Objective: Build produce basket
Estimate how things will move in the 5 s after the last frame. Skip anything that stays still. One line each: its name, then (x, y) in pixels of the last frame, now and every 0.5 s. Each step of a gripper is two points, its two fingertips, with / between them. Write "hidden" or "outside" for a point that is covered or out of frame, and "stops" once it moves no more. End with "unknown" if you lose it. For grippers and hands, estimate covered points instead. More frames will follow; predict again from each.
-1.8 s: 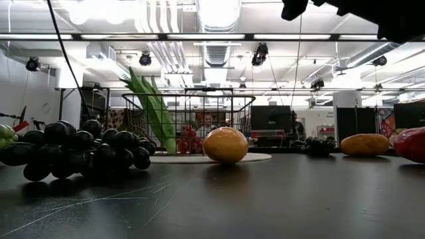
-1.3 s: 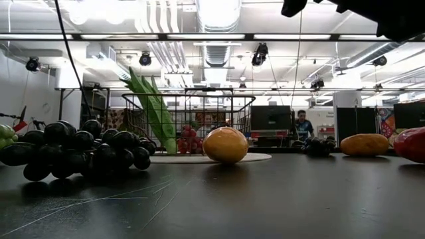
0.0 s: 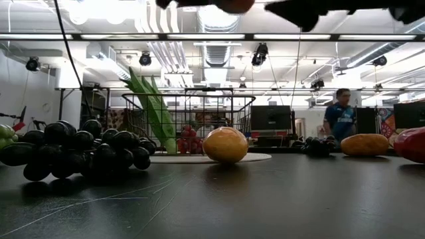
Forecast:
pink peach: (234, 0) (218, 47) (203, 95) (192, 126) (190, 132) (187, 138) stops
left gripper: (222, 0)/(229, 2) (206, 47)/(215, 47) (190, 94)/(201, 92) (181, 122)/(193, 119) (181, 120)/(193, 117) (181, 119)/(193, 115) (189, 96)/(200, 90) (203, 78)/(213, 66) (212, 17)/(216, 12) (104, 75)/(102, 72) (21, 95)/(16, 93)
right gripper: (264, 7)/(267, 9) (275, 29)/(277, 31) (285, 50)/(287, 53) (291, 62)/(293, 66) (291, 62)/(293, 66) (291, 62)/(293, 66) (291, 63)/(293, 66) (292, 64)/(294, 68) (290, 62)/(292, 66) (289, 57)/(291, 60) (288, 53)/(290, 57)

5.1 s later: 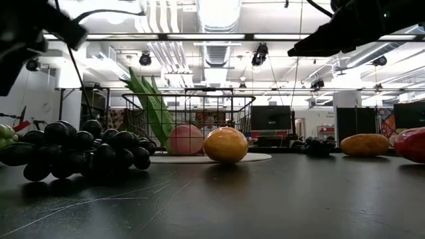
green chayote squash: (0, 137) (0, 137) (1, 137) (8, 136) (25, 130) (54, 109) (87, 83) (145, 31) (176, 9) (182, 15) (182, 17)
left gripper: (5, 97)/(0, 95) (0, 109)/(0, 114) (0, 125)/(0, 130) (3, 132)/(1, 140) (14, 130)/(3, 141) (44, 107)/(35, 115) (79, 78)/(74, 82) (144, 25)/(141, 28) (178, 3)/(177, 5) (186, 8)/(186, 8) (187, 9)/(187, 9)
right gripper: (288, 52)/(290, 56) (288, 52)/(290, 56) (284, 47)/(286, 51) (259, 33)/(261, 37) (198, 66)/(203, 71) (192, 56)/(197, 61) (201, 35)/(204, 40) (211, 7)/(216, 8) (197, 0)/(204, 0) (183, 4)/(192, 9) (181, 6)/(187, 11)

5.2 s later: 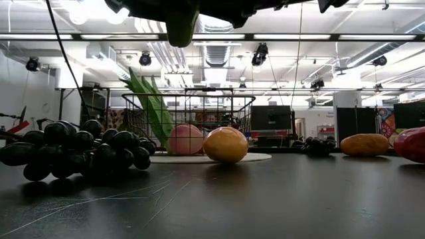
green chayote squash: (182, 17) (195, 46) (208, 84) (214, 118) (212, 137) stops
yellow mango: (226, 145) (226, 145) (226, 145) (226, 145) (226, 145) (226, 145) (226, 145) (232, 145) (237, 145) (234, 140) (232, 107)
left gripper: (187, 9)/(187, 9) (174, 25)/(176, 22) (161, 42)/(164, 38) (154, 52)/(156, 48) (154, 51)/(157, 46) (158, 45)/(164, 35) (185, 57)/(201, 40) (212, 103)/(241, 94) (216, 137)/(255, 139) (208, 139)/(244, 147) (207, 104)/(234, 113)
right gripper: (181, 7)/(186, 11) (194, 32)/(197, 36) (206, 68)/(210, 72) (212, 95)/(220, 100) (217, 90)/(230, 97) (240, 58)/(248, 71) (264, 48)/(264, 64) (272, 66)/(273, 75) (274, 79)/(277, 82) (274, 79)/(277, 82) (273, 62)/(275, 66)

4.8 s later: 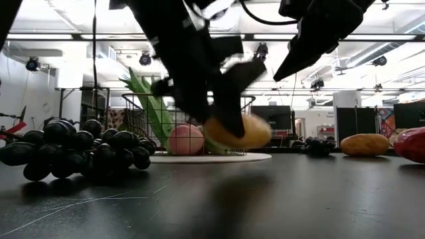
yellow mango: (237, 131) (222, 57) (193, 11) (177, 0) (177, 0) (180, 1) (209, 42) (219, 79) (219, 95) (220, 111) (223, 127)
left gripper: (209, 127)/(242, 137) (203, 58)/(218, 65) (184, 12)/(185, 14) (173, 0)/(169, 0) (173, 0)/(169, 0) (177, 3)/(174, 0) (163, 1)/(160, 0) (142, 0)/(140, 0) (145, 0)/(142, 0) stops
right gripper: (274, 78)/(276, 82) (271, 30)/(272, 33) (257, 4)/(261, 6) (234, 0)/(241, 0) (206, 0)/(213, 0) (195, 0)/(201, 0) (204, 22)/(208, 25) (209, 60)/(212, 63) (209, 76)/(213, 79) (210, 86)/(218, 89) (214, 86)/(229, 89)

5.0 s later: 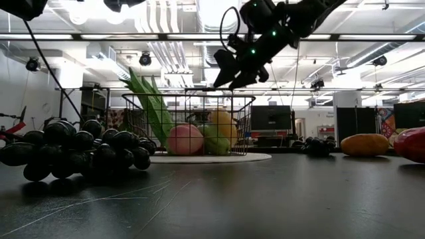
yellow mango: (223, 127) (229, 132) stops
green apple: hidden hidden hidden hidden hidden hidden hidden (96, 15) (142, 18) (189, 21) (218, 23)
left gripper: (147, 0)/(144, 0) (158, 37)/(161, 1) outside outside outside outside outside (92, 1)/(71, 1) (139, 7)/(129, 5) (186, 13)/(188, 9) (214, 15)/(223, 11)
right gripper: (214, 86)/(229, 89) (224, 58)/(235, 61) (231, 43)/(239, 48) (229, 43)/(237, 49) (226, 45)/(235, 50) (227, 46)/(235, 51) (227, 48)/(235, 53) (225, 34)/(228, 43) (224, 25)/(229, 27) (223, 16)/(230, 12) (222, 10)/(231, 3)

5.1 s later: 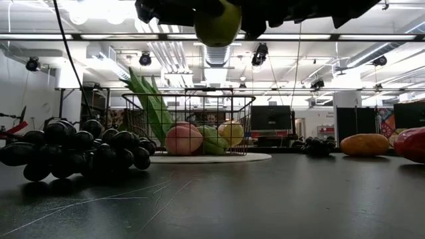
green apple: (218, 23) (217, 27) (219, 44) (228, 66) (217, 59) (186, 87) (159, 114) (153, 133) (152, 137) stops
left gripper: (214, 15)/(223, 11) (212, 19)/(224, 12) (208, 24)/(225, 11) (186, 20)/(195, 12) (159, 9)/(163, 6) (152, 5)/(156, 3) (146, 2)/(150, 0) stops
right gripper: (222, 10)/(230, 3) (222, 12)/(226, 7) (224, 29)/(222, 24) (229, 50)/(226, 48) (212, 43)/(220, 45) (179, 73)/(194, 76) (152, 96)/(174, 101) (154, 93)/(174, 99) (214, 70)/(229, 77) (277, 88)/(294, 89) (290, 114)/(308, 108)

